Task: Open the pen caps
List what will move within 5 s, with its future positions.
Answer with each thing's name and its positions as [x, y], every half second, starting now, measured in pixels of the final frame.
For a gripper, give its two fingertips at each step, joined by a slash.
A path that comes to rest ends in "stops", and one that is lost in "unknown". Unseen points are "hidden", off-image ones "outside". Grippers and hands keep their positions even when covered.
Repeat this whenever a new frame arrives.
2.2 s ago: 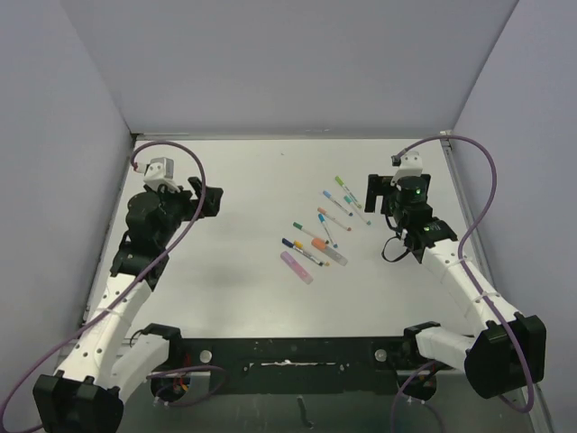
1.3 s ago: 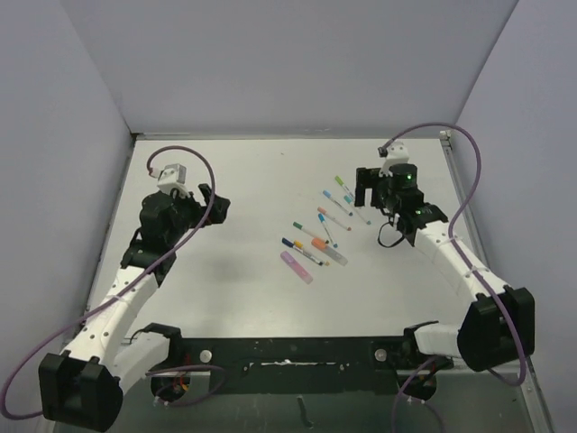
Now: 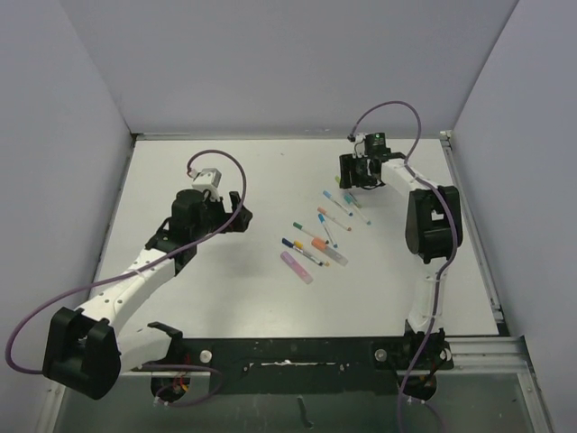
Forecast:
white pen with lime-green end: [350, 194] [350, 194] [350, 194] [349, 193] [337, 186] [318, 189] [290, 208] [284, 214] [280, 217] stops
lime-green pen cap: [339, 180] hidden hidden [342, 178] [328, 168] [308, 170] [280, 190] [272, 193] [268, 195] stops
robot's left gripper: [223, 213]/[251, 214] [224, 211]/[252, 212] [225, 210]/[253, 211] [225, 210]/[253, 211] [231, 201]/[257, 201] [258, 192]/[276, 192] [269, 202]/[280, 199] [274, 199]/[279, 198] [274, 200]/[277, 200] stops
robot's right gripper: [340, 187]/[355, 185] [337, 188]/[350, 185] [340, 188]/[350, 186] [346, 188]/[349, 187] [341, 171]/[344, 170] [308, 196]/[310, 194] [285, 202]/[286, 201] [274, 208]/[276, 207] [272, 211]/[274, 209] [268, 216]/[277, 207] [271, 224]/[278, 217]

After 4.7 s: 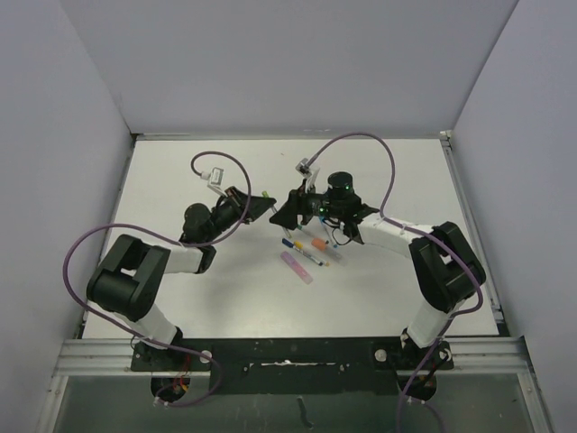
white pen with lime-green end: [279, 218] [279, 219] [278, 220] [278, 216] [285, 200] [284, 198] [295, 206] [329, 194] [358, 182] [369, 181] [370, 184]
lime-green pen cap: [266, 196] [265, 197] [264, 199] [265, 196] [271, 180] [267, 180] [238, 153] hidden hidden hidden hidden
robot's left gripper: [274, 199]/[275, 199] [272, 199]/[273, 198] [271, 203]/[273, 202] [270, 204]/[272, 203] [276, 181]/[277, 180] [269, 181]/[271, 180] [225, 144]/[227, 143] [231, 163]/[233, 161] [229, 185]/[232, 184] [218, 187]/[221, 187] [213, 192]/[218, 191]
robot's right gripper: [270, 220]/[279, 211] [271, 226]/[277, 219] [272, 225]/[276, 222] [273, 226]/[275, 224] [282, 205]/[285, 203] [280, 204]/[282, 201] [285, 231]/[287, 230] [329, 181]/[333, 180] [355, 184]/[359, 183] [366, 179]/[370, 179] [368, 182]/[372, 182]

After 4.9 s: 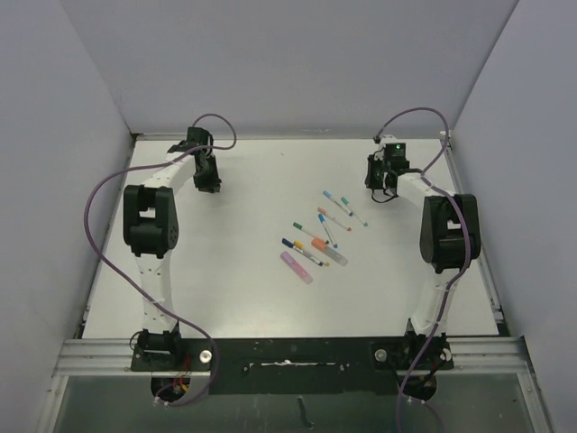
robot's left gripper: [214, 192]/[218, 191] [211, 196]/[217, 195] [204, 196]/[222, 191] [196, 172]/[223, 163] [203, 174]/[229, 164] [211, 173]/[234, 162] [213, 173]/[236, 163] [215, 177]/[238, 166] stops
robot's right gripper: [368, 182]/[371, 182] [367, 183]/[371, 183] [367, 184]/[371, 184] [367, 185]/[373, 185] [362, 185]/[379, 185] [340, 184]/[360, 179] [346, 216]/[366, 210] [356, 217]/[374, 213] [355, 223]/[371, 219] [357, 221]/[366, 219] [359, 220]/[363, 219]

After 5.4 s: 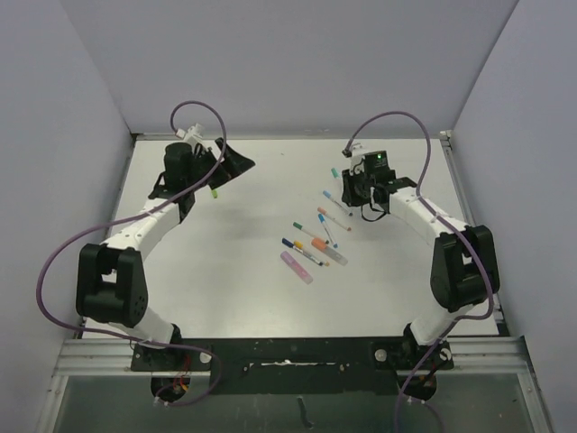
white pen with teal end: [343, 189] [312, 192] [292, 197] [287, 197] [287, 197] [289, 198] [292, 198] [292, 196] [298, 202] [316, 204] [340, 187]
teal pen cap: [334, 172] [301, 175] [279, 179] [274, 180] hidden hidden hidden hidden hidden hidden hidden
robot's left gripper: [235, 173]/[253, 162] [269, 176]/[281, 166] [278, 177]/[288, 168] [280, 175]/[285, 171] [280, 174]/[281, 174] [285, 178]/[287, 177] [288, 180]/[289, 179] [286, 179]/[287, 178] [284, 170]/[285, 169] [243, 138]/[244, 137] [240, 163]/[242, 162]
robot's right gripper: [344, 200]/[348, 198] [305, 202]/[308, 201] [292, 205]/[295, 203] [289, 205]/[292, 203] [289, 204]/[292, 201] [283, 204]/[296, 196] [286, 195]/[289, 193] [285, 195]/[289, 193] [286, 189]/[290, 187] [300, 216]/[303, 214] [334, 183]/[338, 182]

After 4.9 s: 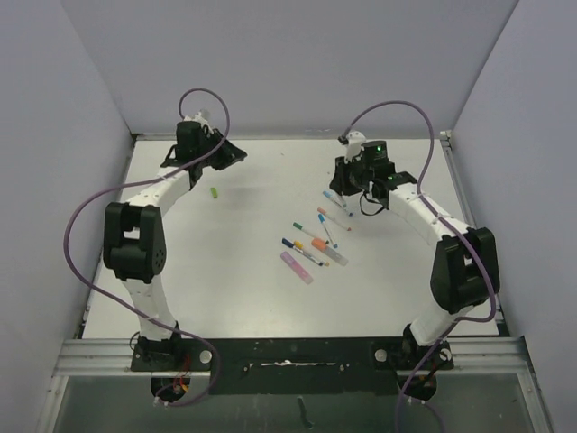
white pen with teal end: [337, 189] [352, 180] [363, 177] [363, 182] [361, 185] [358, 187] [358, 188] [358, 188] [358, 188] [358, 188] hidden
robot's left gripper: [243, 156]/[245, 154] [231, 181]/[233, 180] [226, 190]/[229, 189] [224, 193]/[228, 192] [220, 196]/[230, 193] [207, 168]/[231, 159] [212, 176]/[237, 165] [217, 172]/[240, 162] [218, 174]/[241, 163] stops
robot's right gripper: [330, 186]/[334, 185] [345, 176]/[350, 175] [357, 172]/[361, 172] [357, 178]/[361, 177] [356, 178]/[360, 177] [354, 181]/[358, 180] [349, 185]/[363, 181] [333, 183]/[350, 176] [327, 193]/[342, 185] [328, 198]/[342, 191] [330, 205]/[341, 200]

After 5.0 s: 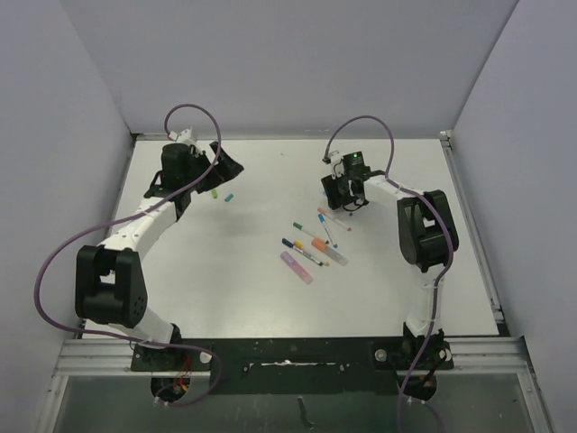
white pen with light-blue cap: [338, 203] [338, 202] [331, 193] [313, 181] [299, 186] [292, 189] [286, 192] [284, 194] [284, 196] [283, 194] [282, 191]
robot's left gripper: [219, 178]/[242, 167] [220, 178]/[242, 167] [247, 172]/[266, 162] [261, 177]/[276, 166] [274, 181]/[288, 171] [276, 181]/[286, 175] [278, 179]/[285, 175] [280, 177]/[283, 175] [281, 178]/[283, 177] [282, 177]/[283, 176] [278, 174]/[279, 173]
robot's right gripper: [330, 205]/[341, 200] [335, 204]/[338, 202] [330, 191]/[333, 189] [311, 184]/[314, 183] [295, 186]/[298, 184] [285, 190]/[287, 188] [283, 192]/[285, 190] [281, 194]/[284, 192] [280, 197]/[285, 194] [278, 197]/[282, 194] [277, 196]/[280, 194]

